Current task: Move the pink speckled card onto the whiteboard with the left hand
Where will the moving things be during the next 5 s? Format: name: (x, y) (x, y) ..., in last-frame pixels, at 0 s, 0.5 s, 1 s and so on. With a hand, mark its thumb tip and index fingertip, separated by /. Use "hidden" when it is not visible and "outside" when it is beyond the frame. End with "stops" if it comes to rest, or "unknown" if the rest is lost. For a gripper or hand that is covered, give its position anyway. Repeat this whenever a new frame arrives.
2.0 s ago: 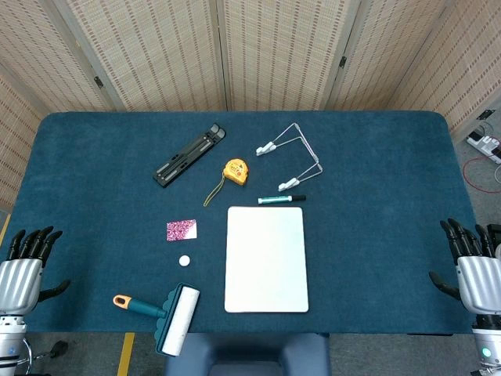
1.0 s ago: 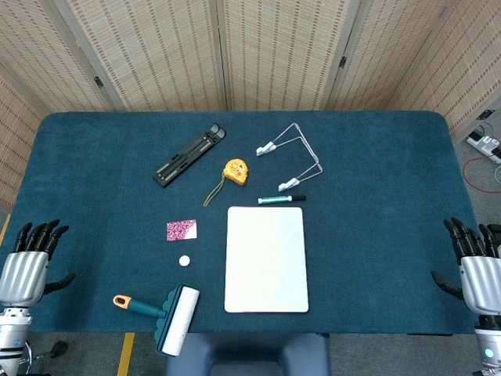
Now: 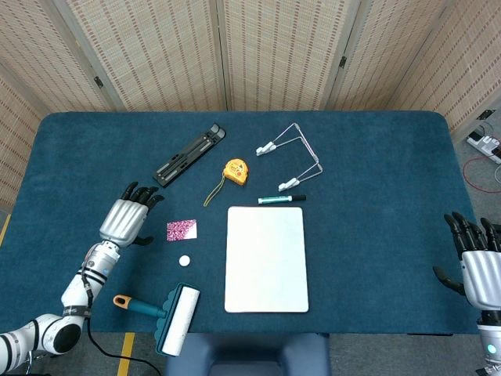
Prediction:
pink speckled card: (182, 230) (182, 230) (182, 230) (182, 230) (182, 230) (187, 231) (214, 232) (245, 240) (251, 246) stops
left robot hand: (153, 239)/(164, 198) (169, 243)/(180, 209) (179, 245)/(188, 217) (177, 246)/(184, 218) (175, 245)/(183, 219) (180, 245)/(189, 219) (204, 246)/(216, 218) (233, 251)/(249, 223) (242, 255)/(259, 225) (224, 254)/(240, 227) (197, 261)/(213, 237)

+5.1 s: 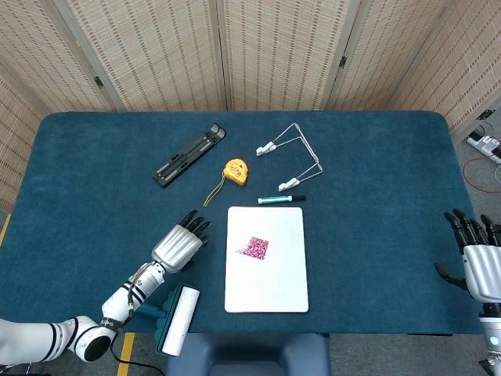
white round magnet: hidden (184, 261) (184, 261) (184, 261) (184, 261) (195, 250) (229, 246) (252, 248) stops
left robot hand: (191, 262)/(207, 240) (184, 264)/(195, 245) (182, 265)/(193, 245) (182, 265)/(192, 247) (181, 264)/(191, 248) (192, 254)/(204, 236) (224, 254)/(239, 233) (247, 255)/(265, 234) (250, 254)/(267, 233) (241, 249)/(259, 220) (197, 234)/(205, 200)
right robot hand: (436, 264)/(445, 213) (437, 265)/(446, 215) (438, 266)/(449, 215) (438, 266)/(448, 215) (438, 266)/(448, 215) (438, 266)/(449, 215) (442, 267)/(454, 216) (445, 266)/(456, 215) stops

